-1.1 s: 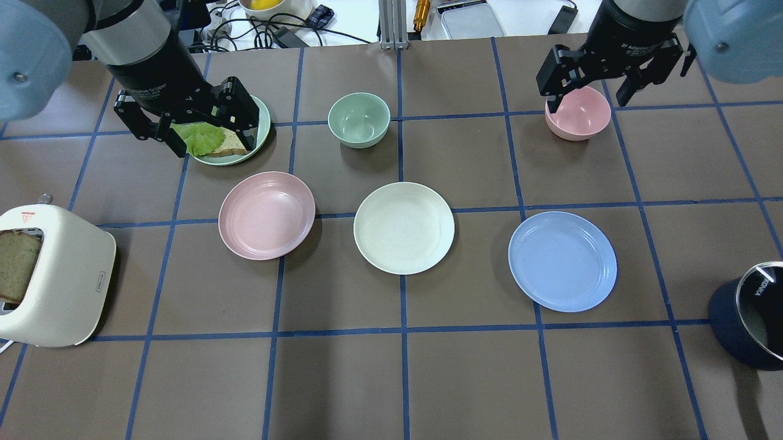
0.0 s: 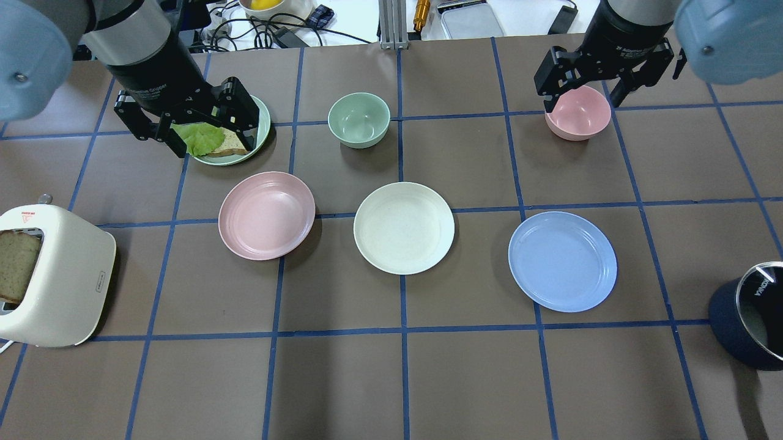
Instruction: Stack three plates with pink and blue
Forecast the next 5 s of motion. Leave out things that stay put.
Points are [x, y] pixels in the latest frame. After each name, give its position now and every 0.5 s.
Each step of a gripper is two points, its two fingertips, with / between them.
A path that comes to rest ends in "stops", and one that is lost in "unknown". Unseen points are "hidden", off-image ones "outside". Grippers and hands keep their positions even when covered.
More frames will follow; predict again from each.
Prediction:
pink plate: [267, 215] [267, 215] [267, 215] [267, 215] [266, 212] [266, 208] [268, 204] [281, 198] [318, 201] [365, 215] [399, 232]
blue plate: [563, 260] [563, 260] [563, 260] [563, 260] [567, 251] [572, 241] [577, 226] [583, 192] [591, 171] stops
robot's left gripper: [187, 153]/[249, 146] [187, 153]/[249, 147] [207, 167]/[265, 162] [250, 190]/[298, 187] [281, 198]/[323, 197] [296, 202]/[328, 203] [309, 200]/[315, 201] [319, 192]/[321, 192] [362, 183]/[364, 183] [418, 202]/[420, 202] [447, 216]/[450, 216]
robot's right gripper: [549, 108]/[609, 104] [572, 146]/[626, 144] [597, 218]/[646, 220] [601, 251]/[646, 257] [601, 256]/[623, 260] [610, 256]/[614, 257] [629, 221]/[632, 222] [639, 185]/[642, 186] [643, 165]/[646, 165] stops

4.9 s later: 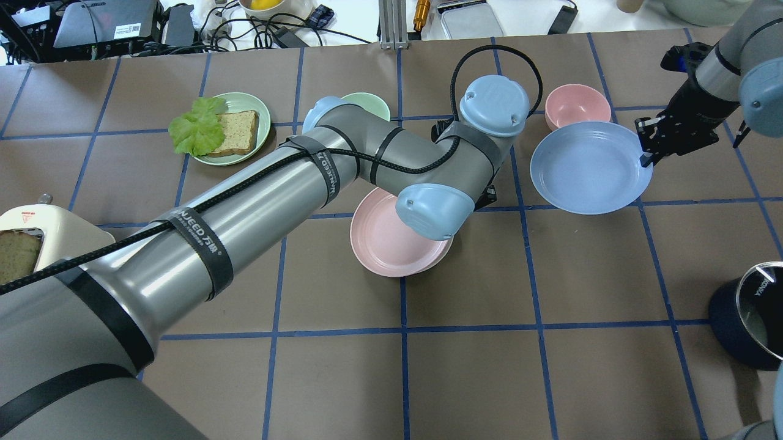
blue plate: [591, 167] [590, 167] [555, 175] [516, 182] [456, 196] [407, 210] [404, 221] stops
robot's left gripper: [446, 216]/[449, 215] [452, 215]/[454, 215] [425, 197]/[458, 194] [340, 157]/[391, 155] [248, 152]/[309, 148] [210, 146]/[275, 139] [203, 146]/[268, 138] stops
robot's right gripper: [644, 163]/[646, 164] [642, 164]/[645, 165] [640, 164]/[643, 165] [599, 177]/[601, 178] [506, 198]/[509, 198] [454, 214]/[457, 215] [449, 211]/[458, 214] [463, 170]/[498, 177] [517, 113]/[562, 115] [530, 104]/[590, 101] [532, 103]/[593, 99]

